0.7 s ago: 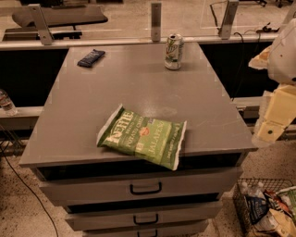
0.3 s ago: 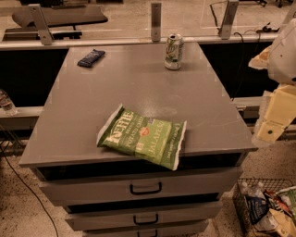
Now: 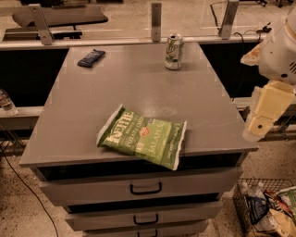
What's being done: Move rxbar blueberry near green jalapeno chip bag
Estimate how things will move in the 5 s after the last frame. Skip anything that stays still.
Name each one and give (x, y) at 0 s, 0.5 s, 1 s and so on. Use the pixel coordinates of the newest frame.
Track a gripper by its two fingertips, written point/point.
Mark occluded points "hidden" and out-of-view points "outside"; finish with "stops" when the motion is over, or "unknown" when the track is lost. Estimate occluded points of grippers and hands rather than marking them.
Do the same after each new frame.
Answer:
robot gripper with yellow fingers: (250, 138)/(248, 123) (200, 112)/(199, 99) (167, 90)/(168, 79) (149, 76)/(150, 66) (124, 68)/(126, 59) (97, 61)/(103, 52) (84, 59)/(91, 50) (74, 59)/(82, 50) (71, 64)/(80, 53) (70, 66)/(79, 54) (73, 65)/(80, 54)

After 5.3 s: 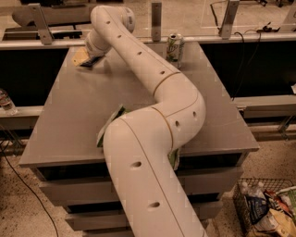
dark blue rxbar blueberry bar: (91, 58) (89, 58) (91, 57) (95, 58) (99, 62) (115, 74) (132, 86) (139, 98) (141, 104) (147, 104) (149, 105)
robot gripper with yellow fingers: (75, 64)/(82, 55) (81, 65)/(85, 58) (85, 64)/(88, 58) (90, 64)/(92, 58) (95, 69)/(96, 63) (111, 82)/(112, 74) (128, 94)/(129, 86) (133, 105)/(134, 97) (134, 111)/(136, 102) (134, 111)/(136, 100) (137, 111)/(140, 100)

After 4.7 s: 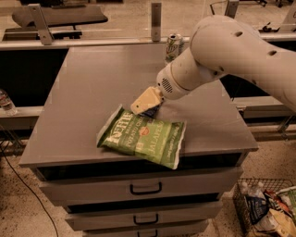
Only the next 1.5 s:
robot gripper with yellow fingers: (134, 112)/(136, 100) (139, 110)/(141, 100) (150, 106)/(151, 97) (159, 102)/(160, 94)

